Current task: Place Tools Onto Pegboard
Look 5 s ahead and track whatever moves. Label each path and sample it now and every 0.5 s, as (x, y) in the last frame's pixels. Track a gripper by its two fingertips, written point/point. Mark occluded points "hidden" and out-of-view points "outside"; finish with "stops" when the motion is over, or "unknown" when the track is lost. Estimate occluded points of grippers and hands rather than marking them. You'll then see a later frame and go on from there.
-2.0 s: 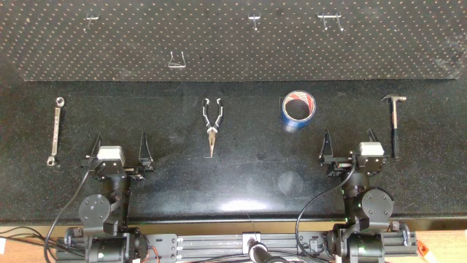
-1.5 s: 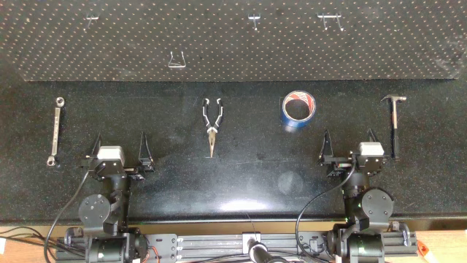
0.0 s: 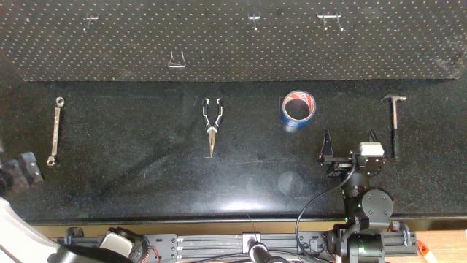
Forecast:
silver ring wrench: (56, 131) (56, 131) (56, 131) (56, 131) (56, 131) (55, 131) (53, 131) (49, 121) (45, 111) (73, 93) (83, 82)
robot's left gripper: outside/(39, 160) (35, 142)/(71, 143) (35, 139)/(69, 136) (42, 135)/(76, 133) (52, 134)/(64, 133) (57, 135)/(61, 134) (57, 135)/(61, 134) (58, 135)/(60, 135) (41, 128)/(42, 127) (93, 99)/(95, 99) (89, 86)/(90, 86)

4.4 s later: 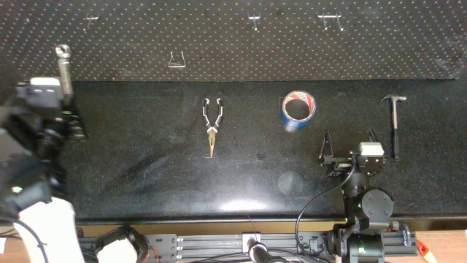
silver ring wrench: (70, 94) (83, 85) (86, 72) (91, 71) (86, 66) (91, 67) (103, 47) stops
robot's left gripper: (73, 96)/(75, 96) (87, 85)/(89, 85) (92, 68)/(94, 68) (97, 71)/(99, 72) (95, 70)/(96, 70) (94, 74)/(96, 74) (78, 72)/(119, 72) (91, 117)/(136, 122) (193, 119)/(230, 120) (197, 124)/(232, 121) (199, 110)/(232, 110)

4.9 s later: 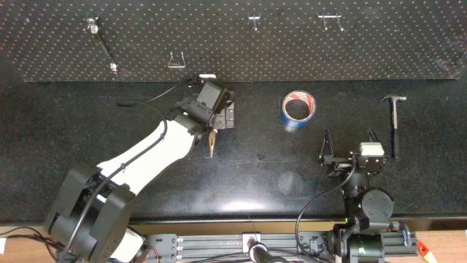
needle-nose pliers: (212, 126) (212, 126) (212, 126) (212, 126) (212, 126) (212, 126) (212, 126) (212, 126) (212, 126) (209, 127) (204, 132)
robot's left gripper: (198, 109)/(232, 109) (203, 113)/(236, 113) (202, 116)/(235, 116) (199, 113)/(232, 113) (199, 112)/(232, 112) (199, 111)/(232, 112) (206, 108)/(228, 109) (205, 110)/(227, 109) (207, 111)/(225, 110) stops

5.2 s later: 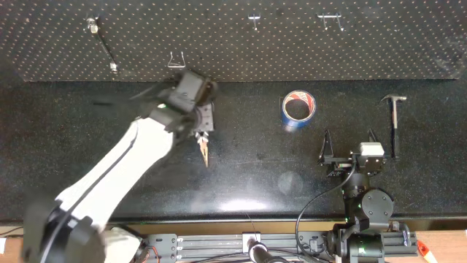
needle-nose pliers: (201, 134) (189, 101) (178, 69) (175, 62) stops
robot's left gripper: (195, 116)/(214, 114) (166, 16)/(188, 19) (169, 50)/(193, 55) (73, 92)/(125, 93) (107, 135)/(143, 129) (102, 136)/(142, 132) (120, 133)/(160, 136) stops
robot's right gripper: (331, 132)/(370, 132) (331, 132)/(370, 132) (331, 132)/(370, 132) (331, 133)/(370, 132) (331, 132)/(370, 132) (331, 132)/(370, 132) (331, 132)/(370, 132) (338, 118)/(378, 121) (265, 105)/(300, 100) (274, 114)/(291, 116) (283, 117)/(284, 117)

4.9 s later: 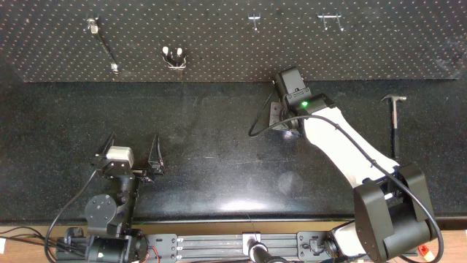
blue tape roll: hidden (301, 85) (259, 39) (254, 33) stops
small claw hammer: (395, 124) (395, 124) (395, 124) (395, 124) (395, 124) (395, 124) (395, 124) (395, 124) (395, 124) (394, 124) (402, 106)
robot's right gripper: (281, 117)/(286, 117) (284, 82)/(285, 82) (238, 47)/(239, 46) (220, 52)/(258, 39) (383, 126)/(419, 142) (390, 133)/(425, 138) (385, 138)/(418, 138) (391, 139)/(411, 138) (396, 139)/(404, 138) (398, 138)/(403, 138) (401, 137)/(403, 137)

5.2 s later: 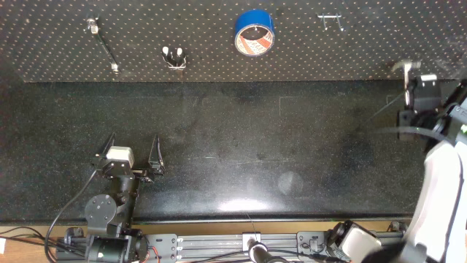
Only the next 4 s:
small claw hammer: (406, 97) (366, 48) (342, 37) (331, 37) (329, 38) stops
robot's right gripper: (410, 107)/(412, 107) (364, 63)/(365, 63) (336, 48)/(338, 48) (335, 51)/(337, 51) (313, 68)/(349, 64) (334, 116)/(378, 112) (322, 134)/(358, 131) (326, 133)/(363, 131) (326, 133)/(363, 131)

